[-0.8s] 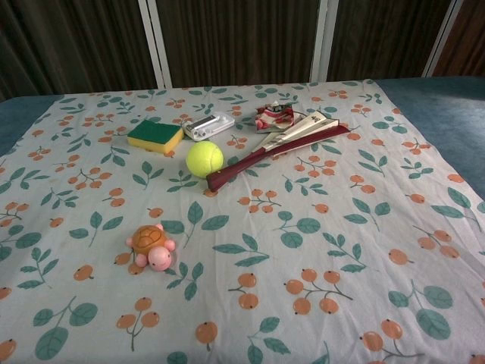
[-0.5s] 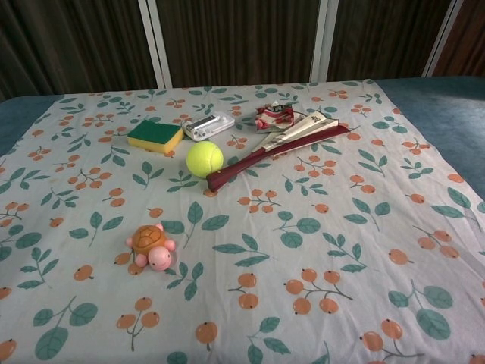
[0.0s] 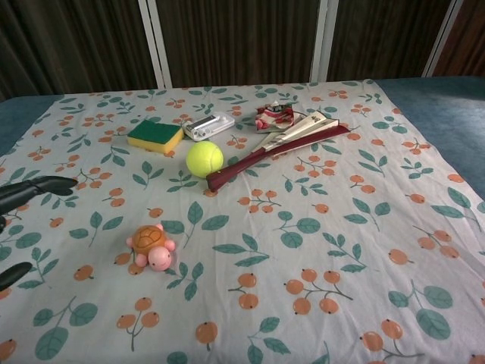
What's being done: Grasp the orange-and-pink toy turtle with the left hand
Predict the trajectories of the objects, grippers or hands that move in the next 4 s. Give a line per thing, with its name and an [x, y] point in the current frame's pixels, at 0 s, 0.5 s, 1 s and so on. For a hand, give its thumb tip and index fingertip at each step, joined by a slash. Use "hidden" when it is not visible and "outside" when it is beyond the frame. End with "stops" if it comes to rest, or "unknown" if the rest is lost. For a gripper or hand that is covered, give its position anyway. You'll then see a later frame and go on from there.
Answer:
orange-and-pink toy turtle: [152, 246] [152, 246] [150, 250] [147, 246] [146, 245] [147, 251] [142, 254] [141, 247] [145, 250]
left robot hand: [30, 265]/[77, 182] [119, 266]/[161, 206] [129, 265]/[158, 230] [132, 255]/[151, 229] [134, 249]/[150, 223] [134, 253]/[161, 215] [141, 257]/[151, 239] [139, 248]/[149, 223] [132, 254]/[167, 185]

